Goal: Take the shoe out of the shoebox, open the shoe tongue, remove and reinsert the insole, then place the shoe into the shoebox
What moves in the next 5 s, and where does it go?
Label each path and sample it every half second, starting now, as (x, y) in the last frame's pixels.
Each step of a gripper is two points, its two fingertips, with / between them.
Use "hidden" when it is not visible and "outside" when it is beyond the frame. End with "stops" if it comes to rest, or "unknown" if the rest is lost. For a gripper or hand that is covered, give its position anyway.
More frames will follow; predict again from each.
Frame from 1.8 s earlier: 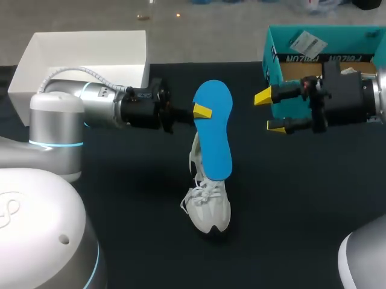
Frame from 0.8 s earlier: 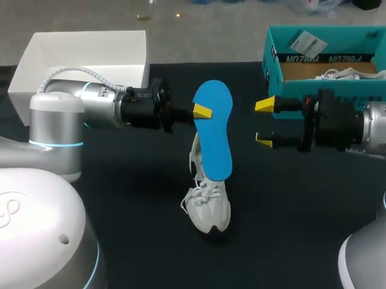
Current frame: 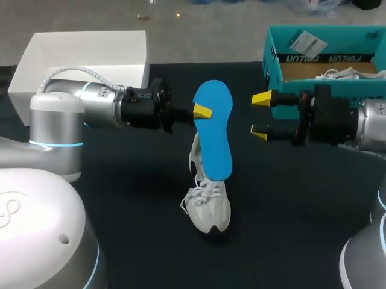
blue and black insole: (213, 129) (208, 114) (205, 106) (204, 92) (202, 85) (201, 88) (202, 91) (207, 97) (210, 101) (213, 104) (217, 109)
robot's left gripper: (211, 117)/(211, 115) (207, 110)/(207, 108) (202, 100)/(202, 100) (201, 92)/(201, 93) (202, 90)/(202, 92) (198, 90)/(198, 92) (199, 90)/(199, 93) (203, 91)/(203, 93) (210, 100)/(210, 102) (212, 103)/(213, 104) (214, 108)/(214, 110)
robot's right gripper: (252, 102)/(252, 128) (252, 101)/(251, 128) (252, 101)/(251, 127) (252, 101)/(251, 127) (252, 101)/(251, 127) (252, 101)/(251, 127) (252, 101)/(252, 127) (252, 101)/(251, 127) (251, 101)/(251, 127) (251, 102)/(252, 126) (240, 108)/(241, 123)

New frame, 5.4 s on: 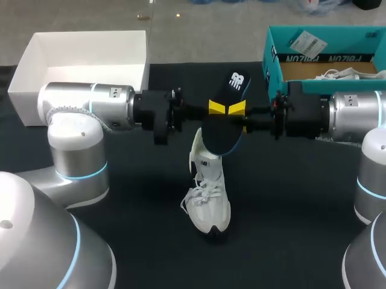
blue and black insole: (226, 113) (229, 114) (233, 116) (237, 115) (238, 114) (237, 103) (232, 91) (222, 85) (212, 78) (203, 82) (195, 85)
robot's left gripper: (225, 111)/(224, 113) (228, 110)/(228, 113) (207, 100)/(204, 122) (173, 114)/(164, 138) (122, 100)/(111, 124) (90, 95)/(79, 123) stops
robot's right gripper: (229, 112)/(230, 122) (227, 118)/(227, 120) (231, 120)/(231, 121) (234, 119)/(234, 120) (234, 119)/(234, 121) (234, 116)/(234, 118) (230, 102)/(230, 103) (226, 110)/(226, 110) (212, 95)/(212, 95) (198, 96)/(199, 96) (194, 99)/(195, 99)

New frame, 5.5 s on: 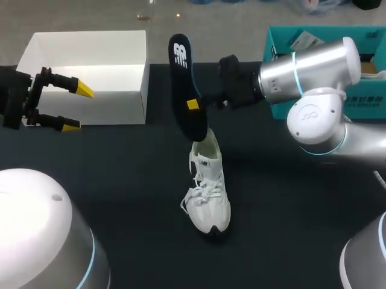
blue and black insole: (186, 89) (186, 103) (186, 90) (187, 100) (200, 100) (212, 104) (214, 104) (207, 89) (205, 90) (206, 94) (206, 97)
robot's right gripper: (189, 105)/(189, 105) (188, 119)/(189, 118) (187, 105)/(188, 105) (186, 115)/(187, 115) (199, 114)/(200, 114) (213, 118)/(214, 117) (214, 119)/(215, 118) (207, 104)/(207, 103) (205, 104)/(205, 104) (204, 108)/(205, 107) (205, 112)/(205, 111)

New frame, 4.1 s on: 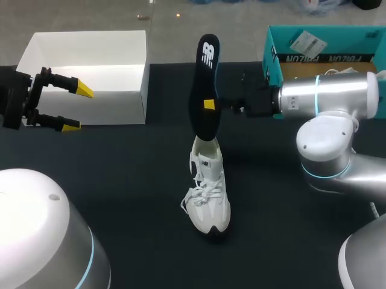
blue and black insole: (205, 90) (207, 95) (205, 98) (206, 107) (207, 116) (207, 126) stops
white sneaker: (208, 183) (208, 183) (208, 183) (209, 182) (210, 182) (210, 181) (214, 179) (219, 178) stops
robot's right gripper: (205, 104)/(206, 104) (206, 110)/(206, 109) (204, 112)/(205, 112) (206, 122)/(206, 121) (207, 134)/(207, 133) (208, 143)/(208, 142) (204, 137)/(209, 128) (208, 136)/(209, 135) (210, 141)/(210, 140) (211, 138)/(211, 138) (207, 143)/(208, 143)

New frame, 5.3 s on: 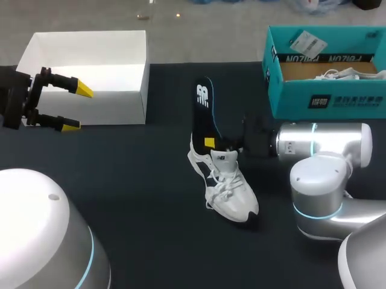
blue and black insole: (207, 127) (207, 125) (208, 127) (207, 128) (207, 130) (209, 134) (210, 136) (210, 138) (211, 141) (212, 146) (212, 148)
robot's right gripper: (206, 142)/(206, 142) (207, 138)/(208, 137) (211, 142)/(211, 141) (208, 142)/(211, 137) (208, 138)/(210, 133) (211, 137)/(212, 136) (215, 140)/(216, 137) (210, 135)/(211, 130) (214, 141)/(215, 141) (213, 137)/(214, 133) (206, 127)/(206, 127)

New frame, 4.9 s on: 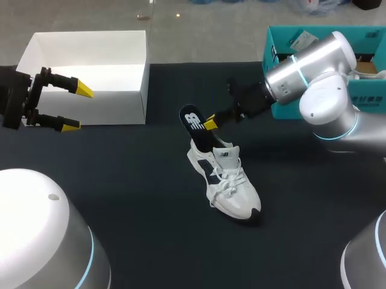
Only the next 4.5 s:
blue and black insole: (210, 146) (217, 155) (218, 159) (219, 161) (220, 164) (222, 171) (223, 172) (223, 169) (222, 169) (221, 173)
robot's right gripper: (206, 128)/(207, 125) (213, 138)/(213, 138) (217, 143)/(217, 143) (210, 135)/(211, 132) (211, 138)/(211, 138) (215, 147)/(215, 147) (212, 147)/(213, 144) (210, 146)/(211, 141) (211, 141)/(212, 138) (210, 146)/(210, 145)

